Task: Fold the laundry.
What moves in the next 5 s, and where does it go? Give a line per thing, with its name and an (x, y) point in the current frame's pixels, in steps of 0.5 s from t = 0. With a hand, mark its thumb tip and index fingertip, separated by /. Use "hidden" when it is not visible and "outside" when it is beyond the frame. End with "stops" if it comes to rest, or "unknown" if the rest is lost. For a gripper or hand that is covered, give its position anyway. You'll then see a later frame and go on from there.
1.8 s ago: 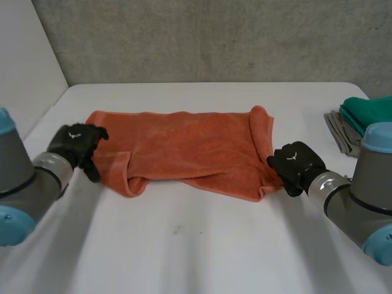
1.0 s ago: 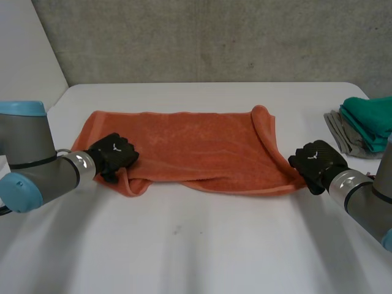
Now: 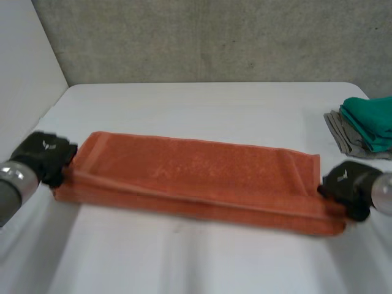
orange towel: (200, 181) (204, 167) (204, 166) (203, 167) (203, 167) (203, 167) (208, 166) (248, 174) (239, 174) (216, 172) (207, 171)
left robot hand: (56, 184)/(75, 152) (95, 142)/(103, 119) (98, 144)/(106, 99) (110, 163)/(122, 126) (114, 171)/(130, 133) (113, 179)/(131, 136) (110, 184)/(129, 139) (104, 183)/(125, 134) (127, 186)/(150, 136) (158, 191)/(183, 140) (161, 175)/(177, 129)
right robot hand: (353, 216)/(320, 191) (318, 163)/(303, 145) (321, 154)/(308, 110) (304, 167)/(295, 141) (300, 175)/(288, 143) (304, 190)/(287, 144) (326, 187)/(312, 158) (369, 154)/(350, 129) (333, 171)/(311, 136) (277, 201)/(252, 155) (253, 211)/(232, 173)

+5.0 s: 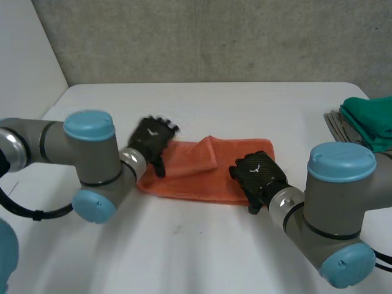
orange towel: (207, 171) (206, 171) (233, 178) (209, 178) (209, 178) (209, 179) (209, 179) (209, 179) (209, 177) (207, 174) (205, 171)
left robot hand: (161, 175)/(177, 129) (135, 176)/(148, 129) (123, 167)/(138, 115) (127, 157)/(141, 102) (157, 183)/(171, 132) (180, 192)/(197, 142) (181, 169)/(215, 113) (183, 170)/(223, 112) (182, 169)/(222, 112) (181, 168)/(220, 111) (179, 167)/(219, 110)
right robot hand: (253, 211)/(232, 173) (262, 205)/(243, 175) (306, 179)/(290, 153) (195, 207)/(160, 175) (221, 203)/(196, 165) (247, 195)/(231, 148) (254, 203)/(243, 151) (237, 218)/(224, 165) (226, 215)/(210, 166) (226, 207)/(209, 165) (225, 199)/(208, 164)

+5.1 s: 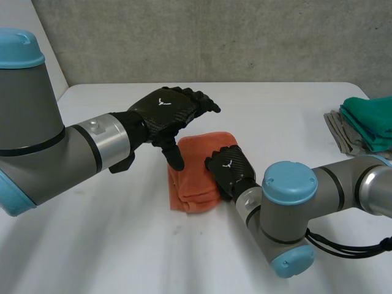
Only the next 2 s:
orange towel: (205, 171) (271, 110) (337, 50) (371, 73) (376, 105)
left robot hand: (179, 167)/(219, 110) (180, 165)/(220, 106) (180, 162)/(221, 103) (191, 162)/(235, 100) (197, 162)/(241, 99)

